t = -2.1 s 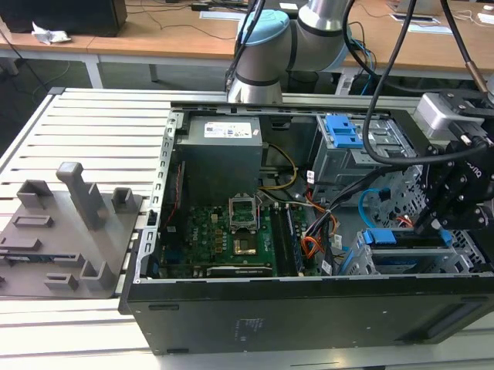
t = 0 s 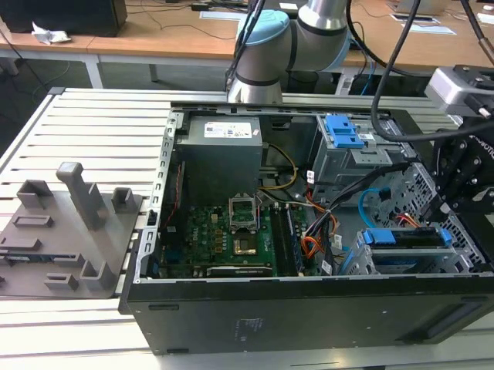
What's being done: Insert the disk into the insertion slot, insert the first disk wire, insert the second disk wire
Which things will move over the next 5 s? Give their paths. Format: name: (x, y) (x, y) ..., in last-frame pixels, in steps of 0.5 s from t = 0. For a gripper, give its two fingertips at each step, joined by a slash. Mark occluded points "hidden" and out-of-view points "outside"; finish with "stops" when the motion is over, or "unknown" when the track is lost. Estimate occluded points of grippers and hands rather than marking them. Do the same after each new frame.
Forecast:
gripper: (434, 214)/(434, 214) (429, 222)/(429, 222) (432, 217)/(432, 218) (426, 214)/(426, 214) (427, 211)/(427, 211) (427, 211)/(427, 211) (424, 207)/(429, 216) (419, 199)/(425, 208) (408, 183)/(413, 190) (388, 182)/(393, 189) (383, 183)/(389, 191)

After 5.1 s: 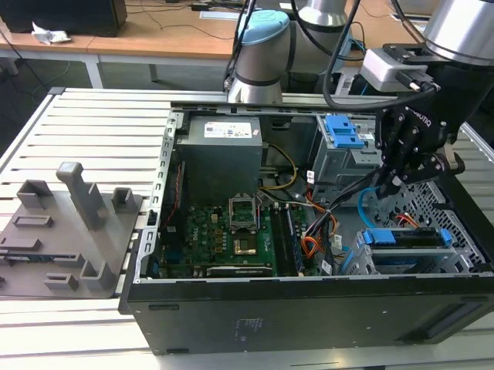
blue SATA cable with black connector: (369, 201) (369, 201) (369, 201) (368, 200) (369, 205) (370, 213) (374, 213) (379, 213) (383, 213) (387, 213) (387, 213)
gripper: (383, 183)/(388, 191) (380, 186)/(386, 193) (380, 187)/(386, 194) (381, 189)/(384, 192) (385, 197)/(388, 201) (391, 213)/(394, 217) (400, 214)/(403, 218) (401, 214)/(404, 218) (407, 216)/(409, 220) (413, 223)/(415, 227) (412, 221)/(414, 225)

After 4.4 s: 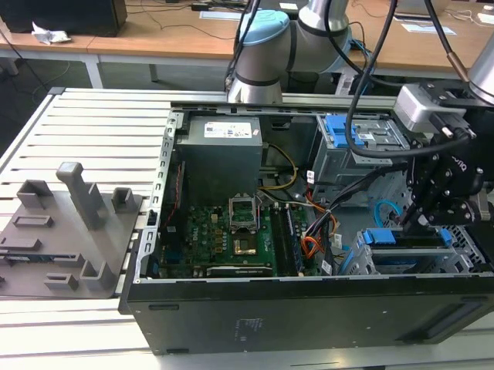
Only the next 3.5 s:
gripper: (412, 222)/(414, 226) (412, 222)/(414, 226) (413, 221)/(415, 225) (413, 223)/(416, 227) (414, 224)/(416, 228) (414, 225)/(416, 229) (413, 223)/(417, 230) (426, 203)/(430, 208)

